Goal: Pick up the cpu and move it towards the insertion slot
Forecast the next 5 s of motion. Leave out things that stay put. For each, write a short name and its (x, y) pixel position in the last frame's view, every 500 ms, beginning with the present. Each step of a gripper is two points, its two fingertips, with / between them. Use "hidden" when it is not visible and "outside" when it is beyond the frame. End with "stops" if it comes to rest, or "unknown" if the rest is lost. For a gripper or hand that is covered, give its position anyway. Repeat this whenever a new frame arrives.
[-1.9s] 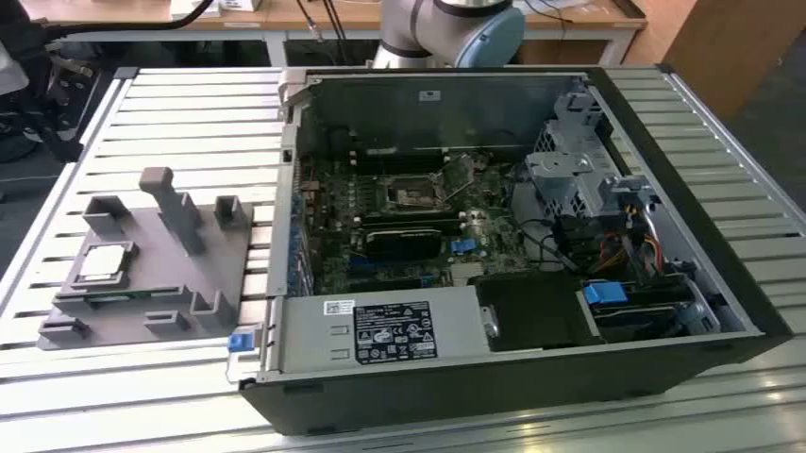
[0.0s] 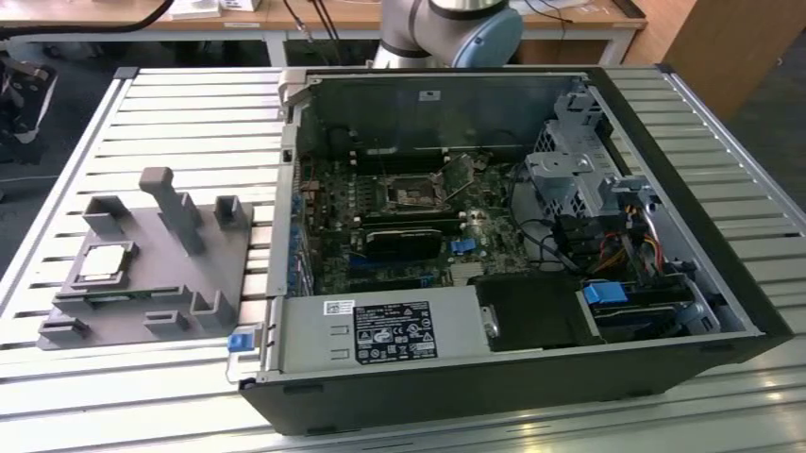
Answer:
gripper: (33, 156)/(32, 156) (29, 160)/(28, 160) (43, 163)/(18, 165) (54, 166)/(10, 168) (64, 167)/(1, 170) (68, 170)/(2, 173) (71, 174)/(5, 177) (73, 178)/(8, 181) (75, 180)/(10, 184) stops

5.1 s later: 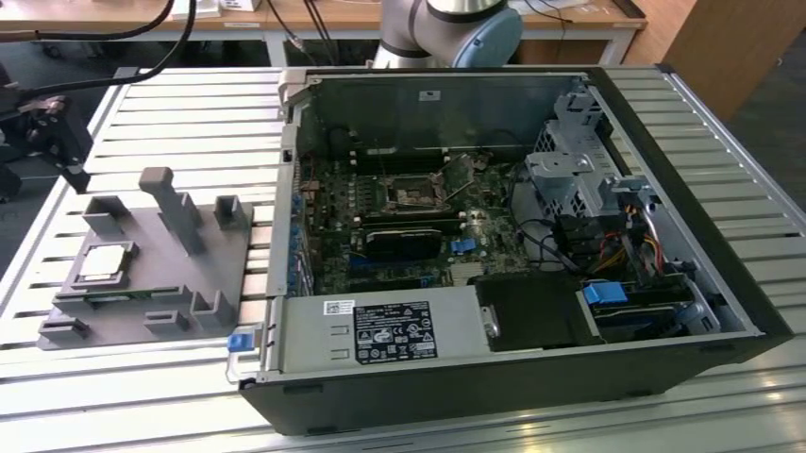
gripper: (79, 185)/(15, 189) (82, 189)/(18, 193) (84, 194)/(22, 197) (87, 197)/(25, 201) (90, 202)/(28, 206) (93, 206)/(33, 210) (96, 212)/(37, 216) (97, 216)/(38, 220) (99, 220)/(40, 225) (102, 224)/(44, 229) (104, 228)/(47, 234)

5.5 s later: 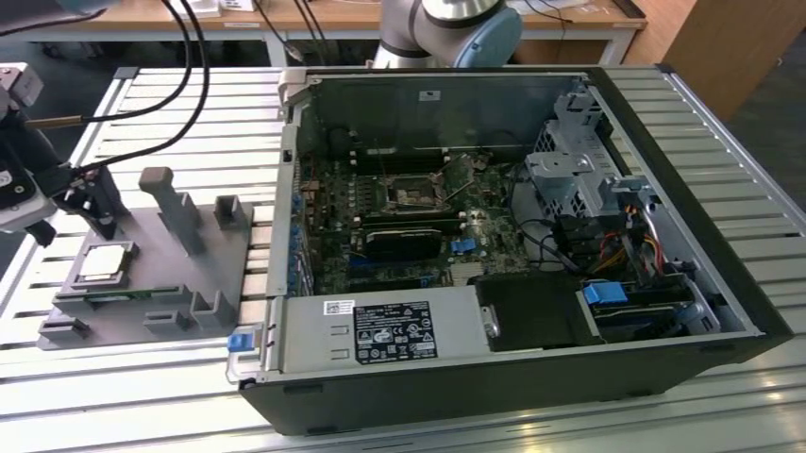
gripper: (107, 233)/(51, 238) (109, 237)/(53, 242) (111, 241)/(56, 246) (113, 243)/(57, 248) (114, 245)/(60, 251) (116, 248)/(62, 253) (118, 250)/(64, 255) (120, 252)/(67, 258) (122, 254)/(70, 260) stops

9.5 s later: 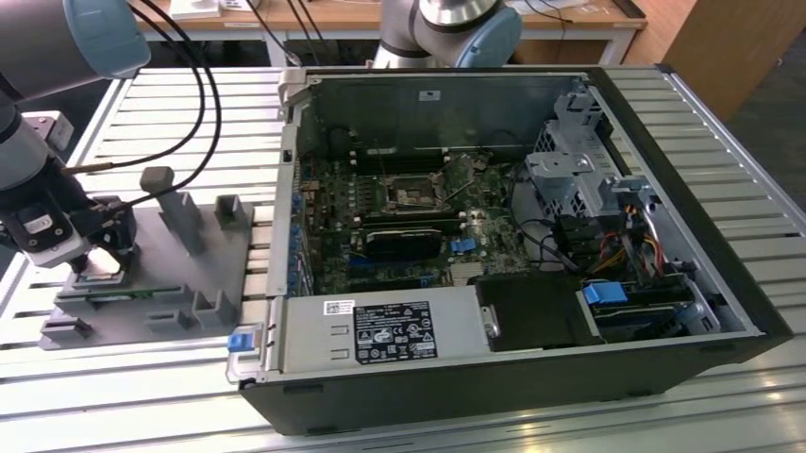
silver square CPU chip: (105, 262) (103, 260) (101, 259) (99, 256) (97, 254) (94, 252) (92, 250) (89, 248) (87, 245) stops
gripper: (126, 261)/(82, 266) (123, 261)/(85, 265) (121, 258)/(82, 263) (119, 256)/(80, 260) (117, 254)/(78, 258) (116, 252)/(76, 257) (113, 250)/(74, 254) (112, 248)/(72, 252) (110, 246)/(70, 250) stops

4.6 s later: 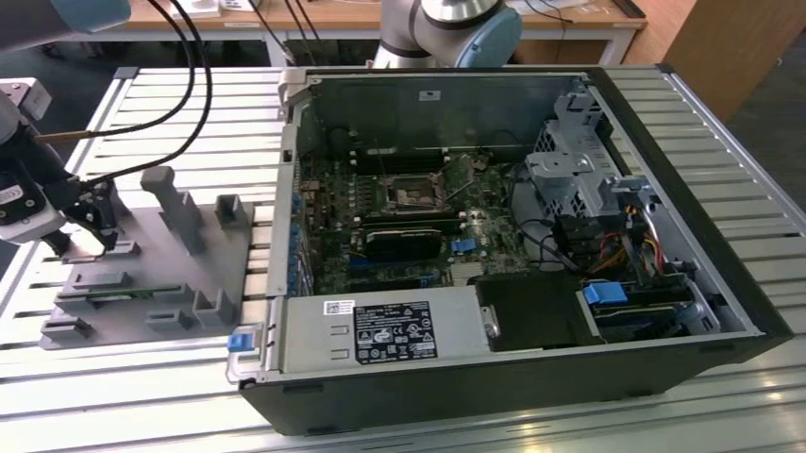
silver square CPU chip: (84, 243) (82, 241) (79, 238) (76, 236) (74, 233) (71, 230) (68, 228) (66, 225) (65, 221) (63, 219) (61, 216)
gripper: (108, 244)/(67, 248) (106, 242)/(65, 246) (104, 239)/(63, 243) (102, 236)/(60, 240) (99, 233)/(57, 237) (97, 230)/(54, 234) (95, 227)/(52, 232) (93, 224)/(49, 229) (91, 222)/(47, 226) (89, 219)/(45, 223) (87, 216)/(42, 220)

